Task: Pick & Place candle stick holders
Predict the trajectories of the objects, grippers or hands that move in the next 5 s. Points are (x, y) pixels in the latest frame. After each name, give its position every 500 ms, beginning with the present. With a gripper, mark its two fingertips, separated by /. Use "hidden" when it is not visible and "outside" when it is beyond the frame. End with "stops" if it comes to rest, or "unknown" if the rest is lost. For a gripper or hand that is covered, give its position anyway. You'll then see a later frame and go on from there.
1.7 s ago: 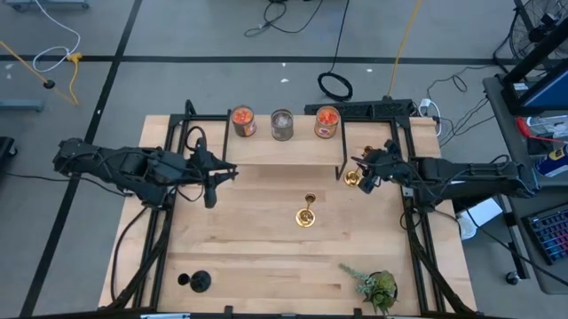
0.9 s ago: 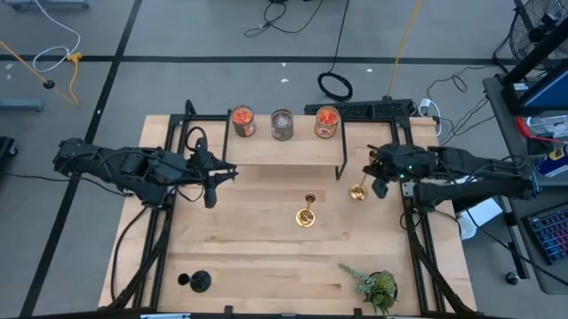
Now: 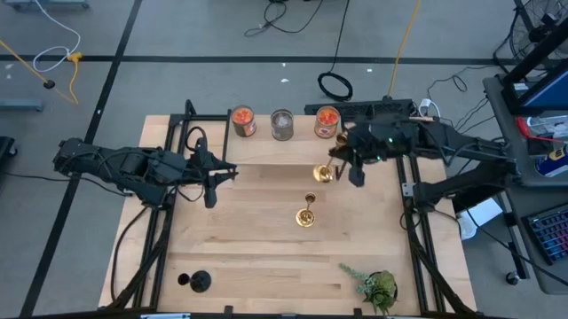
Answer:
gold candlestick holder: (330, 160) (329, 148) (328, 137) stops
gold candlestick holder: (307, 211) (307, 211) (307, 211) (307, 211) (307, 211) (307, 211) (307, 211) (304, 212) (298, 214) (282, 192) (281, 166)
robot's left gripper: (238, 166)/(239, 172) (237, 166)/(239, 173) (238, 167)/(239, 173) (238, 167)/(239, 173) (239, 175)/(240, 181) (252, 188)/(253, 194) (251, 186)/(252, 192) (251, 186)/(252, 192) (251, 186)/(252, 192) (251, 186)/(252, 193) (251, 192)/(251, 199)
robot's right gripper: (330, 152)/(330, 151) (323, 131)/(323, 130) (324, 129)/(326, 126) (327, 132)/(331, 124) (347, 159)/(350, 150) (335, 209)/(333, 200) (312, 209)/(312, 199) (304, 214)/(304, 206) (298, 204)/(298, 204) (279, 195)/(279, 194) (279, 142)/(279, 141)

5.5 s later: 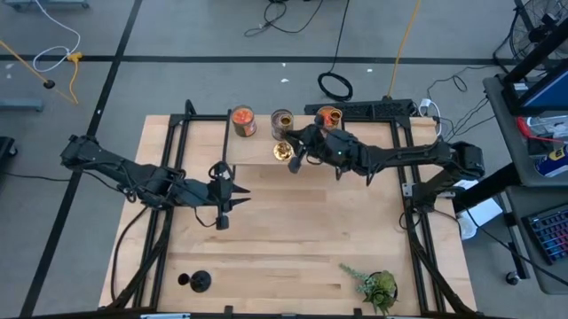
robot's left gripper: (251, 192)/(251, 199) (251, 192)/(251, 198) (250, 192)/(251, 199) (248, 202)/(248, 209) (213, 222)/(211, 228) (187, 247)/(185, 253) (190, 267)/(187, 273) (195, 263)/(194, 268) (191, 274)/(187, 279) (194, 276)/(190, 281) (190, 278)/(186, 284)
robot's right gripper: (281, 132)/(282, 130) (281, 133)/(284, 128) (281, 139)/(286, 131) (284, 154)/(289, 146) (288, 177)/(292, 168) stops

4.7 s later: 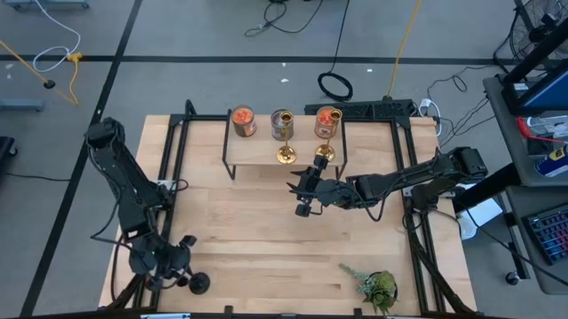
black candlestick holder: (193, 283) (193, 283) (193, 283) (191, 283) (204, 274) (239, 238) (247, 177) (245, 165) (243, 152) (241, 140) (241, 140)
robot's left gripper: (192, 278)/(187, 283) (192, 280)/(188, 285) (196, 286)/(192, 291) (198, 284)/(195, 288) (203, 281)/(203, 282) (241, 242)/(241, 243) (254, 176)/(254, 177) (251, 142)/(252, 143) (247, 135)/(248, 136) (246, 132)/(248, 133) (242, 132)/(247, 138)
robot's right gripper: (287, 181)/(291, 172) (287, 181)/(291, 172) (287, 181)/(291, 171) (286, 180)/(289, 171) (285, 180)/(289, 171) (285, 180)/(289, 171) (290, 188)/(293, 178) (293, 196)/(297, 187) stops

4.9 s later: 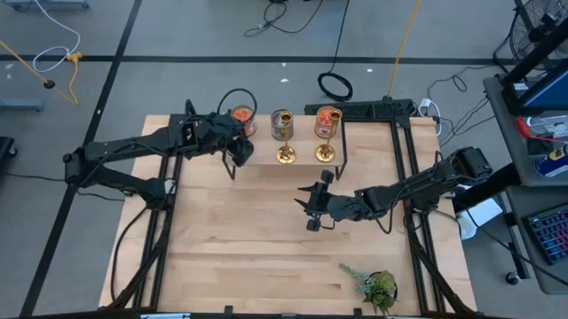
robot's left gripper: (243, 132)/(247, 137) (233, 135)/(240, 142) (208, 140)/(213, 148) (219, 168)/(218, 179) (222, 178)/(221, 190) (227, 190)/(224, 201) (227, 190)/(224, 201) (228, 192)/(225, 203) (228, 196)/(224, 206) (229, 188)/(228, 198) (229, 188)/(228, 198)
robot's right gripper: (295, 197)/(298, 188) (299, 195)/(302, 185) (315, 188)/(318, 177) (337, 182)/(340, 172) (352, 200)/(352, 189) (354, 204)/(353, 194) (355, 208)/(353, 198) (353, 202)/(352, 193) stops

